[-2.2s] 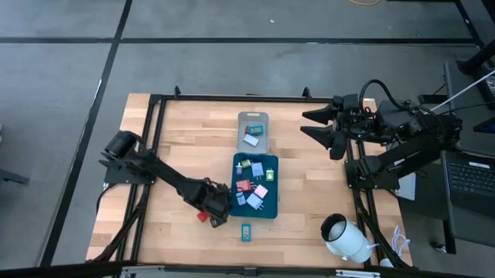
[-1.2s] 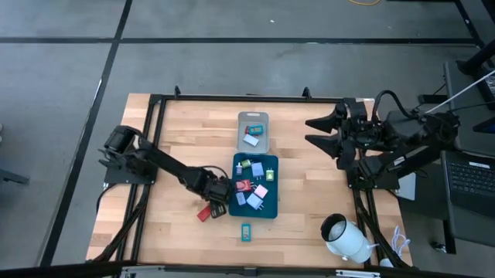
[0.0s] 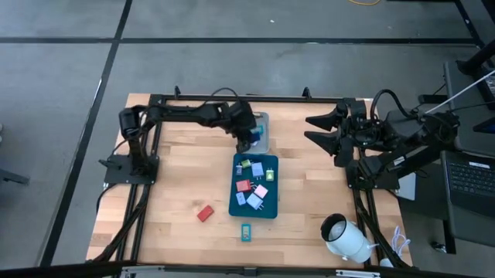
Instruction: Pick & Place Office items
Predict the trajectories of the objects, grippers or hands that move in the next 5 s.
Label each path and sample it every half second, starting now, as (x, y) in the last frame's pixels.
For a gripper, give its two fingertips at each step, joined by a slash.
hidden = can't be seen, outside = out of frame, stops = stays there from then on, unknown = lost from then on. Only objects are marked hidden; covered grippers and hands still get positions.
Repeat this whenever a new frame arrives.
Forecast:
red rectangular block: (205, 213) (205, 213) (205, 213) (205, 213) (207, 213) (209, 212) hidden (239, 123) (248, 124) (256, 126) (259, 128)
robot's left gripper: (252, 135)/(253, 141) (251, 131)/(253, 141) (210, 156)/(213, 168) (198, 196)/(205, 207) (202, 209)/(211, 219) (205, 208)/(212, 217) (211, 193)/(215, 199) (232, 130)/(236, 135) (252, 121)/(255, 126) (252, 123)/(256, 132) (224, 174)/(226, 186)
robot's right gripper: (304, 133)/(306, 120) (304, 134)/(305, 121) (304, 135)/(305, 121) (304, 135)/(305, 120) (304, 138)/(304, 123) stops

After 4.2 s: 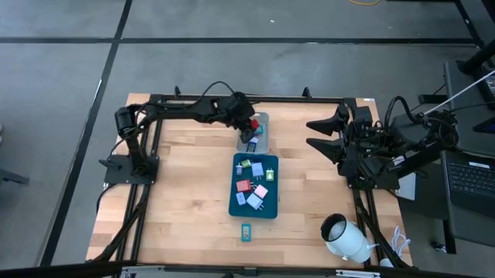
red rectangular block: (254, 124) (257, 127) (261, 129) stops
teal rectangular block: (246, 232) (246, 232) (246, 232) (246, 232) hidden (246, 231) (246, 227) (246, 229) (239, 231) (234, 232) (234, 232)
robot's left gripper: (253, 123)/(256, 130) (245, 137)/(248, 147) (217, 204)/(219, 217) (247, 237)/(255, 243) (251, 232)/(260, 237) (245, 241)/(254, 245) (249, 239)/(259, 243) (245, 238)/(256, 241) (235, 240)/(246, 244) (218, 250)/(229, 255) (222, 218)/(224, 232)
robot's right gripper: (307, 140)/(306, 125) (306, 140)/(306, 125) (307, 145)/(307, 128) (311, 167)/(306, 148) (318, 183)/(309, 163) (316, 186)/(308, 166) stops

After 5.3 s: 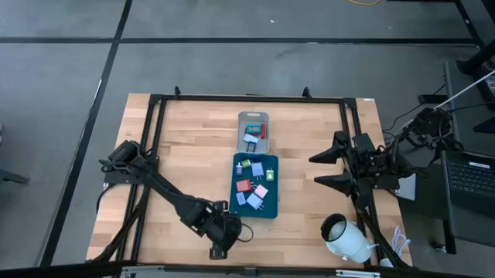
robot's left gripper: (229, 226)/(229, 240) (233, 223)/(233, 236) (235, 226)/(235, 237) (239, 226)/(239, 234) (239, 229)/(240, 235) (243, 230)/(243, 233) (257, 194)/(258, 197) (256, 127)/(257, 129) (256, 128)/(257, 131) (257, 123)/(258, 128) (256, 148)/(256, 152)
robot's right gripper: (315, 180)/(309, 161) (315, 181)/(309, 161) (317, 185)/(310, 165) (317, 186)/(310, 166) (318, 188)/(311, 168) (319, 188)/(311, 168) (318, 184)/(311, 165) (314, 169)/(312, 151) (313, 160)/(314, 142) (313, 156)/(315, 138) (326, 145)/(327, 127)

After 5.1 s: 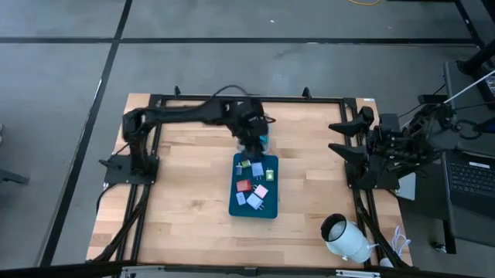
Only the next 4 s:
robot's left gripper: (261, 150)/(261, 156) (261, 149)/(262, 155) (226, 158)/(226, 160) (210, 161)/(210, 161) (200, 161)/(200, 161) stops
robot's right gripper: (328, 145)/(328, 126) (339, 147)/(336, 127) (339, 140)/(338, 121) (339, 133)/(340, 114) (339, 131)/(341, 112) (342, 138)/(341, 118) (289, 163)/(284, 140) (305, 178)/(296, 164) (309, 178)/(304, 164)

